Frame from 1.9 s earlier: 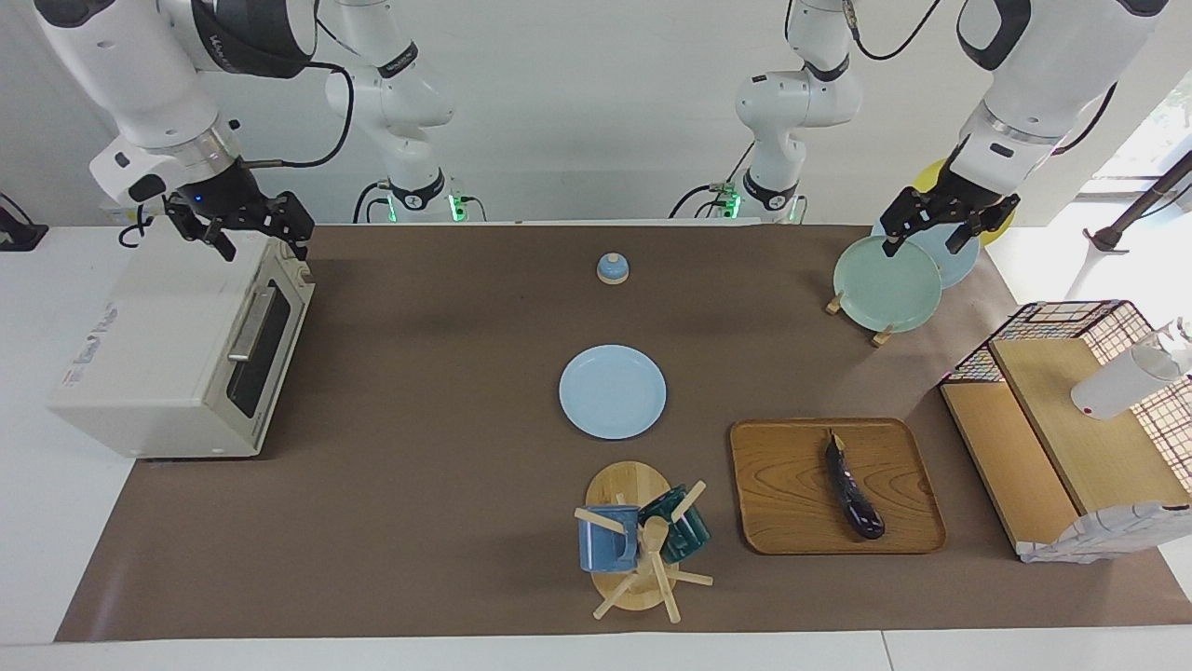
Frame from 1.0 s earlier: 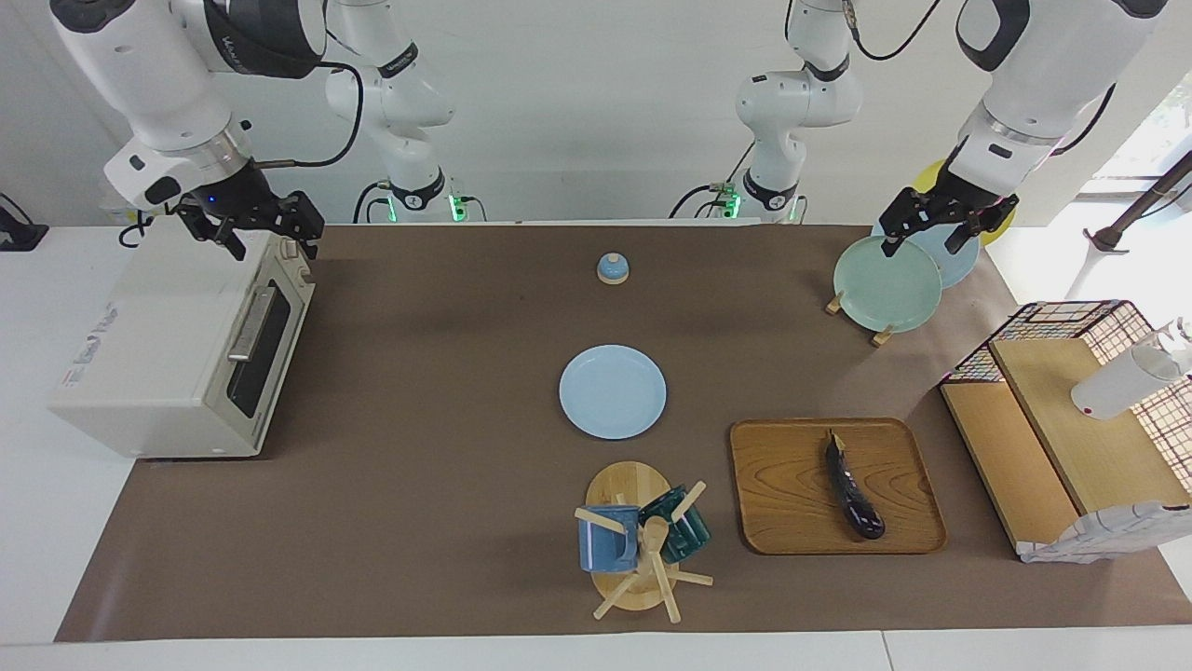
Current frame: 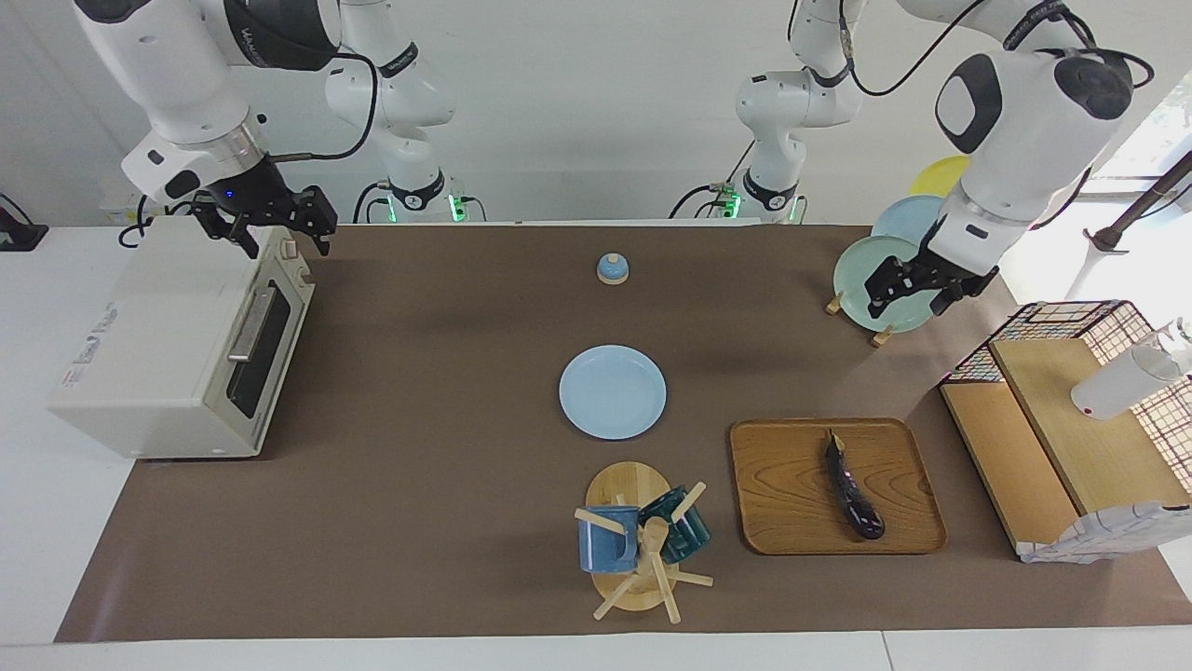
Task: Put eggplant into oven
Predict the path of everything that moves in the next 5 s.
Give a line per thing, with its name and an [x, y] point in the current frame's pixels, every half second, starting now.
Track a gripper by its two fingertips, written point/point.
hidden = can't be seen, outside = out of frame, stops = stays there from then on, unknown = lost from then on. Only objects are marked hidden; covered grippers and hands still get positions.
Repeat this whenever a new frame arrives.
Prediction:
dark purple eggplant: [855, 494] [855, 494] [855, 494] [855, 494] [854, 494] [824, 478] [733, 426] [642, 374] [622, 380] stops
oven door with glass window: [265, 349] [265, 349] [265, 349] [266, 349] [277, 354] [303, 367] [313, 371] [323, 376] stops
robot's left gripper: [878, 312]/[936, 309] [843, 414]/[898, 412] [819, 473]/[871, 471] [822, 478]/[868, 477] [831, 480]/[851, 479] [830, 469]/[846, 468] [744, 392]/[761, 392] [627, 362]/[642, 362] [603, 376]/[617, 377] [604, 377]/[626, 377] [685, 353]/[738, 350]
robot's right gripper: [255, 253]/[322, 250] [265, 282]/[280, 282] [249, 300]/[250, 300] [248, 317]/[249, 317] [292, 326]/[293, 326] [361, 364]/[362, 364] [372, 374]/[372, 374] [380, 374]/[380, 374] [379, 362]/[407, 361] [392, 351]/[447, 344] [441, 345]/[495, 334]

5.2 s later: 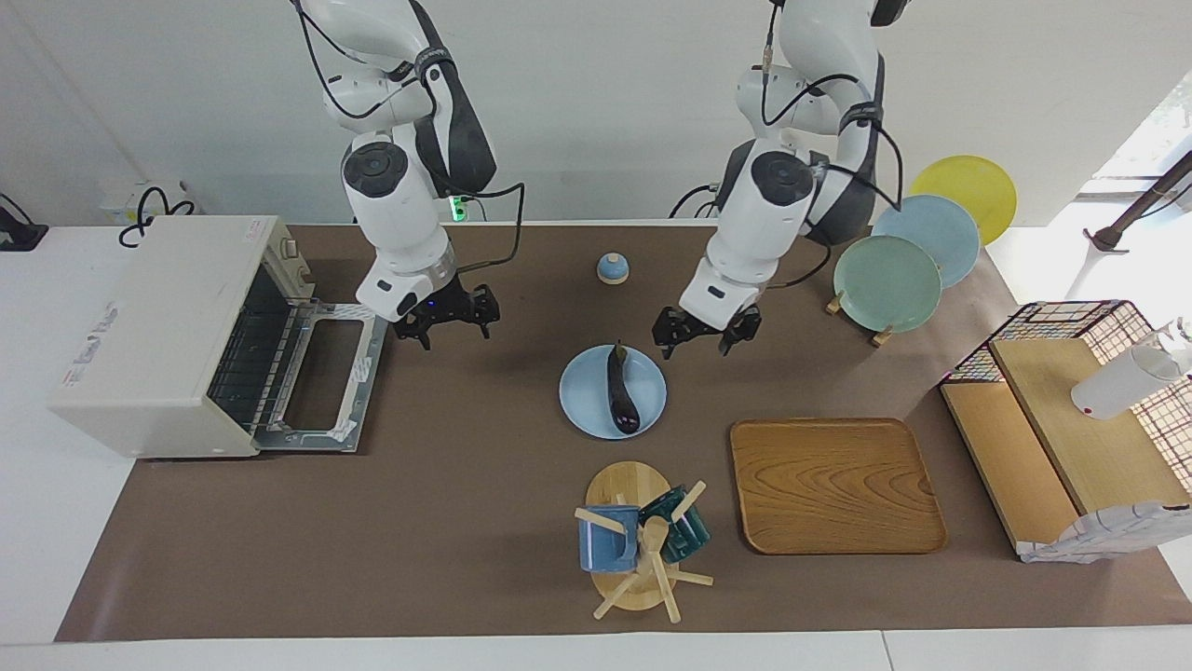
dark purple eggplant: [620, 390] [617, 391] [617, 391] [621, 390] [626, 390] [566, 376] [402, 364] [275, 349] [261, 349] [272, 349] [272, 349]
light blue plate: [613, 391] [613, 391] [613, 391] [615, 391] [616, 391] [564, 376] [402, 360] [277, 341] stops
robot's left gripper: [721, 347]/[774, 343] [842, 323]/[897, 322] [863, 270]/[922, 269] [857, 262]/[919, 261] [866, 262]/[928, 261] [868, 263]/[930, 262] [875, 247]/[938, 246] [886, 246]/[949, 244] stops
robot's right gripper: [482, 337]/[537, 325] [637, 331]/[689, 326] [660, 374]/[688, 371] [657, 378]/[674, 376] [657, 379]/[666, 378] [617, 369]/[618, 369] [457, 351]/[459, 351] [332, 328]/[333, 328] [321, 332]/[323, 332] [313, 328]/[337, 325] [375, 366]/[375, 366]

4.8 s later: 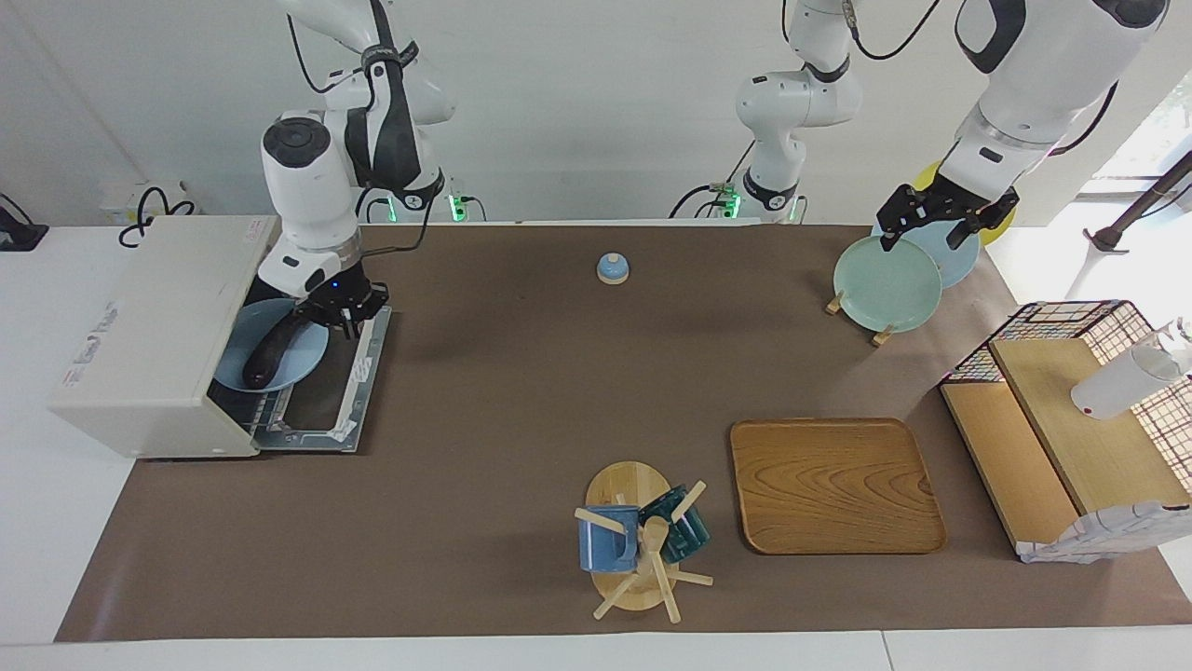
dark purple eggplant: [272, 349] [272, 349] [272, 349] [268, 347] [245, 340] hidden hidden hidden hidden hidden hidden
light blue plate: [270, 345] [270, 345] [270, 345] [266, 344] [243, 339] [225, 338] stops
oven door with glass window: [326, 376] [326, 376] [326, 376] [322, 375] [293, 361] [268, 350] stops
robot's right gripper: [346, 337]/[355, 335] [391, 380]/[391, 380] [389, 383]/[389, 383] [378, 381]/[379, 381] [337, 357]/[338, 356] [252, 331]/[252, 331] [256, 290]/[282, 285] [261, 286]/[329, 278] [257, 272]/[325, 264] [228, 265]/[296, 261] [226, 257]/[296, 253]

